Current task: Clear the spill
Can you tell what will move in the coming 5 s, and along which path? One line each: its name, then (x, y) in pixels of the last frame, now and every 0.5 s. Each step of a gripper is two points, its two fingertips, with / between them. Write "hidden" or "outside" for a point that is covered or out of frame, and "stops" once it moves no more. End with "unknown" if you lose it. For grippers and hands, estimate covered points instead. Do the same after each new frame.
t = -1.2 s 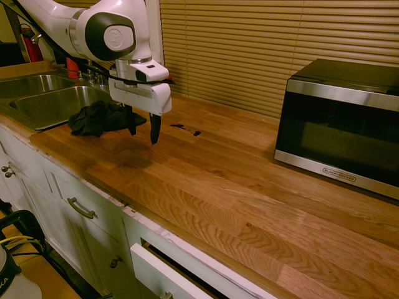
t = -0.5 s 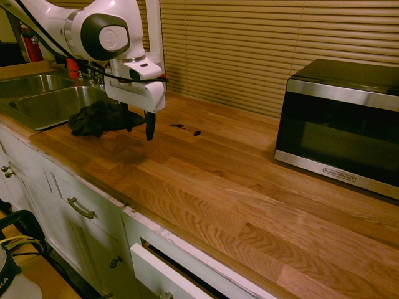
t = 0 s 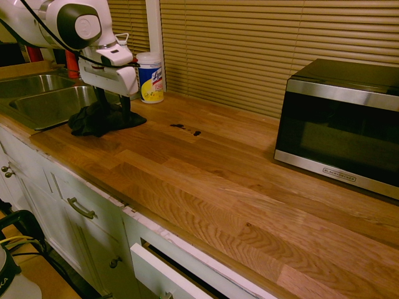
black cloth: (104, 118) (104, 118) (104, 118) (104, 120) (104, 120) (104, 121) (111, 122) (131, 123) (161, 125) (193, 128) (190, 127)
robot gripper: (107, 114)/(127, 122) (96, 100)/(113, 107) (92, 108)/(108, 115) (93, 115)/(110, 120) (94, 116)/(110, 121) (95, 116)/(108, 120) (104, 116)/(114, 118) (126, 117)/(137, 119) (156, 119)/(166, 121) (189, 122)/(200, 124) (184, 121)/(194, 123)

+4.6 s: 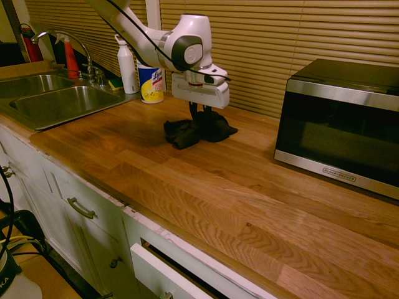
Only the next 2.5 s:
black cloth: (199, 129) (188, 127) (177, 124) (162, 121) (146, 118) (130, 115)
robot gripper: (196, 123)/(206, 125) (181, 120)/(191, 123) (166, 117)/(177, 120) (150, 115)/(160, 117) (133, 112)/(144, 115) (116, 109)/(127, 112)

